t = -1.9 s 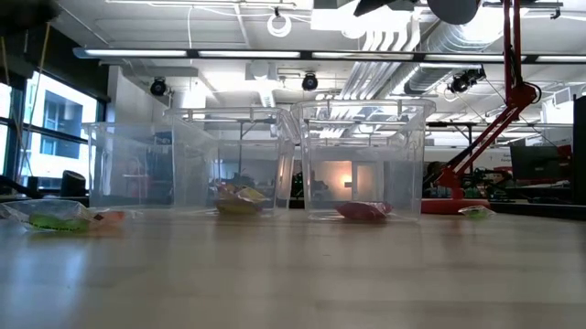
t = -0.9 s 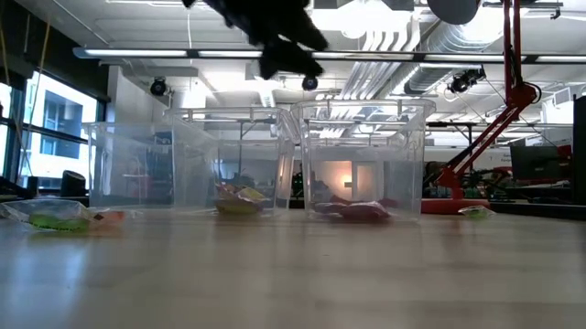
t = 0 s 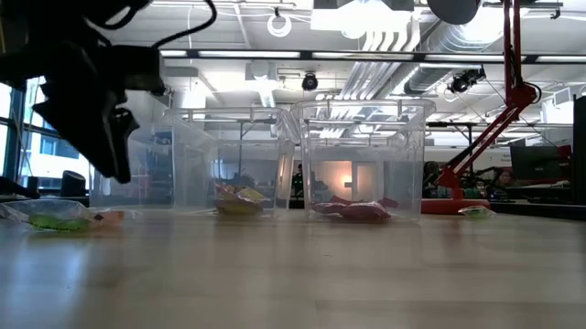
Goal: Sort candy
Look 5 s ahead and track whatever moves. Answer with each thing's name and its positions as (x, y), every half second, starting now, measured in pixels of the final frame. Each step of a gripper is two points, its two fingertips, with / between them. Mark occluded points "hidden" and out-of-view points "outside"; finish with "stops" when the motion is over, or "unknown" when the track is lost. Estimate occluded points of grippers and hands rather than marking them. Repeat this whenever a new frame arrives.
orange candy in clear wrapper: (111, 218) (114, 217) (122, 90) (121, 76) (128, 89) (139, 119) (154, 177) (159, 201) stops
green candy in clear wrapper: (51, 217) (51, 217) (51, 217) (51, 217) (51, 217) (51, 217) (51, 217) (51, 217) (51, 217) (64, 179) (140, 43)
robot's left gripper: (127, 182)/(113, 177) (120, 225)/(105, 229) (127, 135)/(125, 134) (150, 57)/(150, 57) (150, 87)/(158, 87) (141, 111)/(157, 109) (148, 130)/(164, 129) (173, 72)/(181, 56) (76, 130)/(44, 106) (61, 219)/(28, 225) (130, 48)/(129, 48)
robot's right gripper: outside outside outside outside outside outside outside outside outside/(374, 8) stops

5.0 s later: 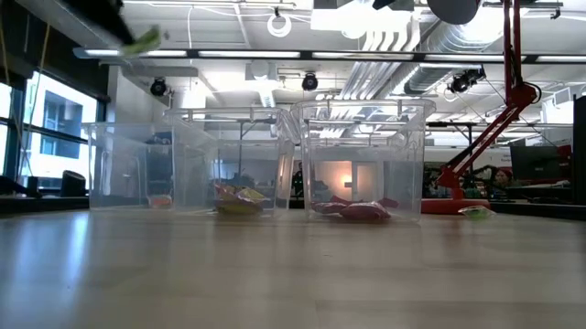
green candy in clear wrapper: (140, 43) (129, 95) (151, 179) (157, 201) stops
robot's left gripper: (130, 48)/(129, 48) (126, 94)/(128, 95) (150, 81)/(159, 75) outside outside outside (43, 68)/(45, 63) (165, 72)/(167, 72) (165, 99)/(179, 101) (216, 83)/(228, 75) (229, 72)/(239, 58)
robot's right gripper: outside/(376, 8) outside/(376, 8) outside/(377, 7) outside/(382, 11) outside/(383, 12) outside/(387, 15) outside/(389, 16) (377, 1)/(389, 16) (387, 18)/(399, 28) (434, 73)/(464, 73) (468, 163)/(503, 159)

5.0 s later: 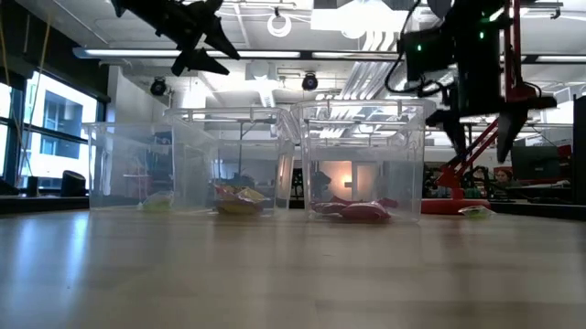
green candy in clear wrapper: (476, 212) (474, 212) (492, 216) (504, 219) (486, 219) (504, 212) (522, 206) (415, 91) (305, 23) hidden hidden
robot's left gripper: (229, 72)/(239, 58) (230, 72)/(240, 57) (229, 72)/(240, 58) (228, 73)/(239, 59) (227, 75)/(238, 61) (226, 75)/(237, 62) (228, 71)/(239, 58) (248, 11)/outside outside outside outside
robot's right gripper: (468, 163)/(503, 159) (472, 216)/(509, 220) (503, 222)/(544, 222) (496, 190)/(532, 197) (477, 216)/(514, 218) (481, 217)/(516, 217) (517, 206)/(517, 206) (443, 81)/(443, 81) (308, 11)/(308, 11) (266, 10)/(266, 10) outside

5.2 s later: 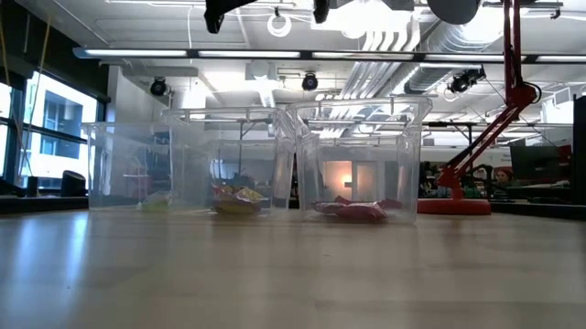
green candy in clear wrapper: hidden hidden (232, 4) (209, 54) (172, 137) (143, 204) stops
robot's left gripper: outside outside outside (176, 80)/(178, 80) (164, 120)/(177, 120) (213, 49)/(222, 33) (227, 58)/(235, 42) (231, 54)/(239, 37) stops
robot's right gripper: outside outside outside outside outside outside/(463, 16) outside outside outside outside outside

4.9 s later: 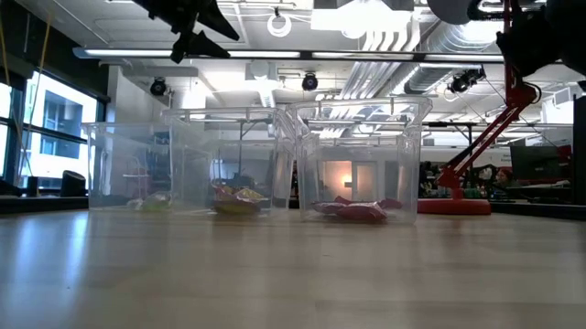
dark green wrapped candy: hidden hidden hidden hidden hidden hidden hidden (233, 32) (205, 94) (170, 171) (156, 202)
robot's left gripper: (230, 55)/(238, 39) (228, 58)/(236, 42) (229, 57)/(237, 41) (246, 4)/outside outside outside outside (284, 13)/(284, 12) (163, 100)/(167, 100) (156, 122)/(170, 122) (209, 49)/(214, 29)

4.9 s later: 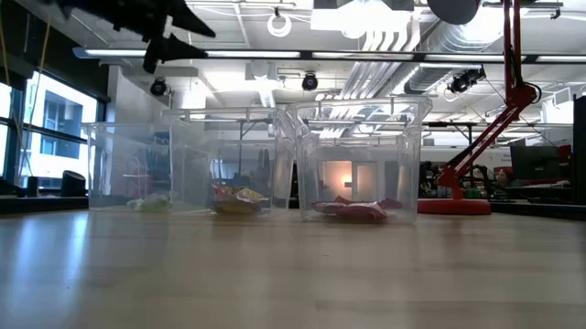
robot's left gripper: (208, 60)/(216, 43) (183, 63)/(178, 36) (180, 68)/(176, 50) (181, 71)/(178, 53) (181, 72)/(178, 54) (181, 72)/(178, 53) (181, 72)/(178, 53) (181, 72)/(178, 53) (174, 67)/(169, 49) (151, 39)/(143, 18) (150, 37)/(142, 16)
robot's right gripper: outside outside outside (435, 19)/(435, 19) (447, 57)/(447, 57) (452, 117)/(452, 117) (452, 129)/(452, 129) stops

